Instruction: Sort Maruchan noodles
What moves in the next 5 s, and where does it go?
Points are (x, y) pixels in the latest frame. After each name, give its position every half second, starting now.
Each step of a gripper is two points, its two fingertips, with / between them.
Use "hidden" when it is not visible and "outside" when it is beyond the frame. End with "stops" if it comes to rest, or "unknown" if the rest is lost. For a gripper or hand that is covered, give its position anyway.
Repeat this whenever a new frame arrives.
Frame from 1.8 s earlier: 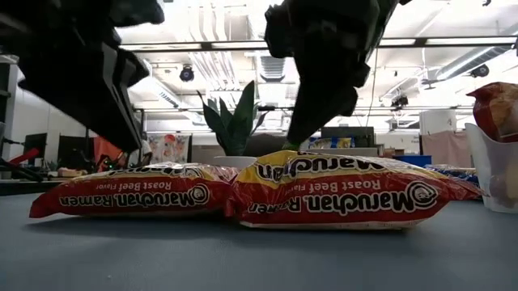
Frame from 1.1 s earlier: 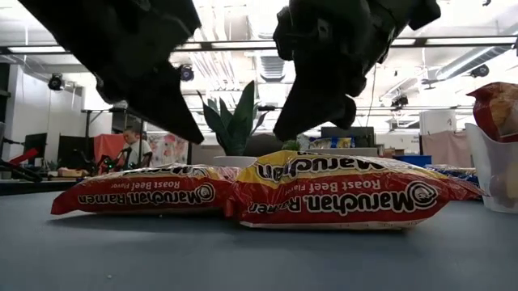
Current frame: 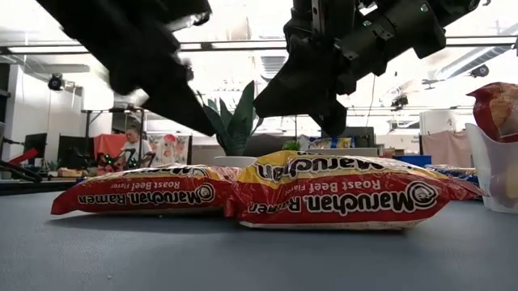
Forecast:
red and yellow Maruchan ramen packet: (151, 191) (159, 186) (183, 187) (183, 187) (191, 184) stops
red and yellow Maruchan ramen packet: (344, 191) (344, 191) (330, 192) stops
robot's left gripper: (212, 131)/(212, 131) (213, 167)/(213, 167) (218, 132)/(218, 132) (160, 160)/(160, 160) (151, 188)/(151, 188) (147, 193)/(147, 193) (148, 193)/(148, 193) (150, 192)/(150, 192) (151, 191)/(151, 191) (153, 184)/(153, 184) (156, 179)/(157, 182)
robot's right gripper: (253, 108)/(255, 113) (255, 111)/(257, 116) (259, 118)/(262, 123) (248, 113)/(262, 139) (237, 138)/(257, 163) (236, 138)/(256, 163) (218, 150)/(236, 179) (197, 166)/(215, 194) (192, 168)/(204, 187) stops

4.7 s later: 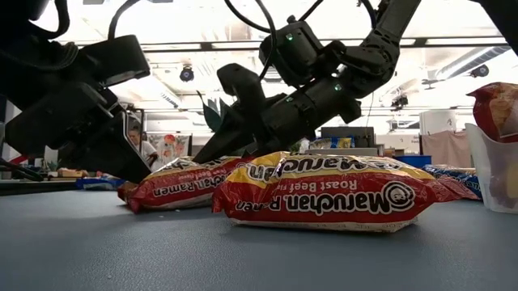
red and yellow Maruchan ramen packet: (194, 183) (194, 183) (193, 184) (193, 184) (192, 184) (189, 184) (183, 180) (177, 174) (220, 185) stops
robot's left gripper: (155, 182)/(155, 182) (157, 178)/(158, 181) (158, 176)/(159, 181) (160, 160)/(160, 166) (158, 161)/(159, 167) (155, 139)/(151, 149) (180, 101)/(184, 106) (190, 77)/(197, 80) outside (175, 2)/outside (186, 117)/(188, 120)
robot's right gripper: (192, 167)/(204, 187) (192, 167)/(204, 186) (191, 166)/(203, 185) (191, 165)/(202, 184) (191, 165)/(202, 184) (192, 166)/(203, 185) (191, 162)/(200, 180) (193, 150)/(195, 156) (214, 74)/(215, 79) (247, 59)/(247, 59) (270, 100)/(270, 100)

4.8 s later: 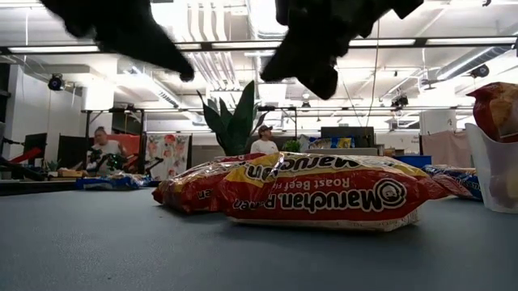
red and yellow Maruchan ramen packet: (222, 183) (222, 183) (222, 183) (223, 182) (223, 182) (221, 180) (218, 173) (217, 160) (219, 177) stops
robot's left gripper: (186, 71)/(192, 73) (193, 145)/(193, 145) (191, 166)/(191, 166) (182, 180)/(182, 180) (178, 186)/(178, 186) (178, 186)/(178, 186) (186, 174)/(186, 176) (181, 109)/(181, 117) (180, 47)/(179, 51) (172, 150)/(171, 152) (167, 173)/(167, 173)
robot's right gripper: (262, 80)/(262, 80) (268, 102)/(272, 109) (271, 124)/(287, 139) (244, 148)/(269, 177) (216, 162)/(240, 196) (207, 159)/(223, 189) (208, 163)/(219, 183) (218, 129)/(227, 150) (266, 71)/(272, 93) (259, 118)/(274, 143) (234, 145)/(258, 178)

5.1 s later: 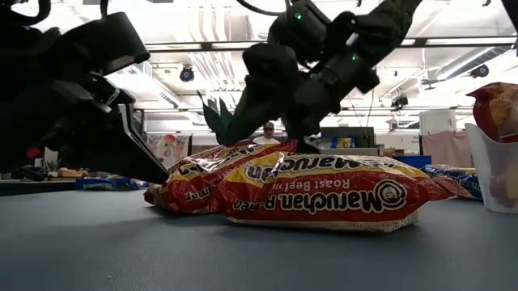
red and yellow Maruchan ramen packet: (219, 177) (218, 176) (217, 169) (215, 157) (253, 109) (348, 3) (510, 40) (516, 104) (516, 116) stops
red and yellow Maruchan ramen packet: (506, 133) (506, 133) (506, 133) (506, 133) (506, 133) (506, 133) (505, 134) (501, 138) (495, 140) stops
robot's left gripper: (167, 176)/(167, 176) (169, 182)/(169, 182) (169, 163)/(169, 163) (169, 51)/(169, 51) (168, 18)/(168, 18) (166, 10)/(166, 10) stops
robot's right gripper: (224, 146)/(247, 185) (205, 153)/(220, 188) (208, 156)/(217, 176) (211, 127)/(216, 145) (223, 90)/(226, 106) outside outside outside outside outside outside

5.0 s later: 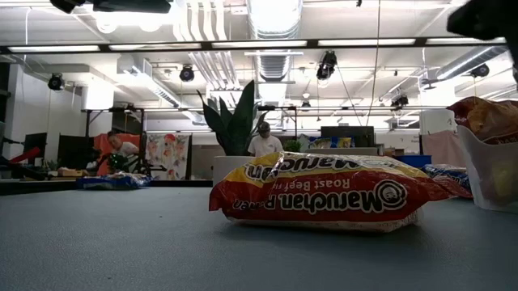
light gray bin: (341, 164) (341, 164) (341, 164) (341, 164) (341, 164) (341, 164) (341, 164) (341, 164) (341, 164) (332, 165) (329, 165)
robot's left gripper: (169, 9)/(169, 9) (169, 8)/(169, 8) (170, 7)/(170, 7) (205, 50)/(205, 50) (224, 81)/(224, 81) (237, 36)/(237, 36) (243, 53)/(243, 53) (247, 64)/(247, 64) stops
robot's right gripper: outside outside/(486, 37) (404, 18)/(397, 21) (330, 59)/(329, 60) (329, 112)/(329, 112) (327, 136)/(329, 133) (326, 156)/(326, 151) (326, 167)/(325, 163) (326, 163)/(326, 163) (323, 148)/(323, 148) (318, 144)/(318, 144)

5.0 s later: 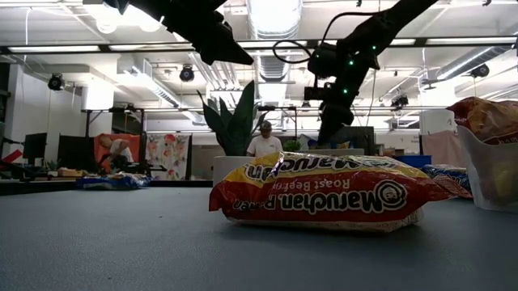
robot's left gripper: (249, 60)/(249, 60) (249, 62)/(249, 62) (249, 61)/(249, 61) (250, 60)/(250, 60) (250, 60)/(250, 60) (250, 60)/(250, 60) (253, 65)/(253, 65) (255, 64)/(255, 64) (257, 57)/(257, 57) (263, 70)/(263, 68) (260, 102)/(268, 81)
robot's right gripper: (318, 144)/(318, 144) (318, 146)/(318, 142) (320, 171)/(320, 167) (320, 164)/(320, 164) (322, 145)/(322, 145) (326, 132)/(326, 132) (322, 91)/(322, 91) (377, 131)/(377, 131) (372, 124)/(372, 124) (354, 63)/(354, 63) (376, 36)/(376, 36)

